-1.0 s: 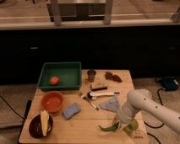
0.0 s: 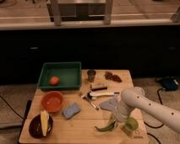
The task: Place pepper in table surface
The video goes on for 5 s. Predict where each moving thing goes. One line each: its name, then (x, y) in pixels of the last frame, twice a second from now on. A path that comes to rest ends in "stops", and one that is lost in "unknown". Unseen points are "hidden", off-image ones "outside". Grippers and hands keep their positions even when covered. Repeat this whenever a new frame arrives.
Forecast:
green chili pepper: (106, 128) (107, 130) (107, 131) stops

